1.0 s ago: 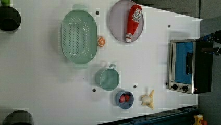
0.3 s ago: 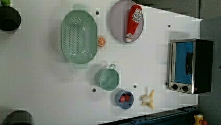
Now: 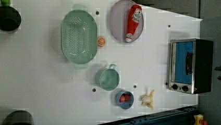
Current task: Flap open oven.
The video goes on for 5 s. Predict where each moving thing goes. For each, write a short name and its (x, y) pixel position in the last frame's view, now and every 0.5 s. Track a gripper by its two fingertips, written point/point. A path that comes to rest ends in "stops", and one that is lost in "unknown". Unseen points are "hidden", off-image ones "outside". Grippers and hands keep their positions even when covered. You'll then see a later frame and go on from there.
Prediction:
blue oven door with black handle: (183, 63) (183, 63) (183, 63) (183, 63) (183, 63) (183, 63) (183, 63) (183, 62) (180, 62) (173, 62) (167, 61)
robot gripper: (217, 78)/(214, 69) (206, 76)/(205, 72) (213, 69)/(212, 68) (205, 68)/(205, 66) (197, 66)/(197, 64) (192, 65)/(192, 63) (191, 65)/(191, 63) (189, 65)/(189, 63) (182, 63)/(182, 61) (170, 63)/(170, 61) (159, 63)/(159, 61)

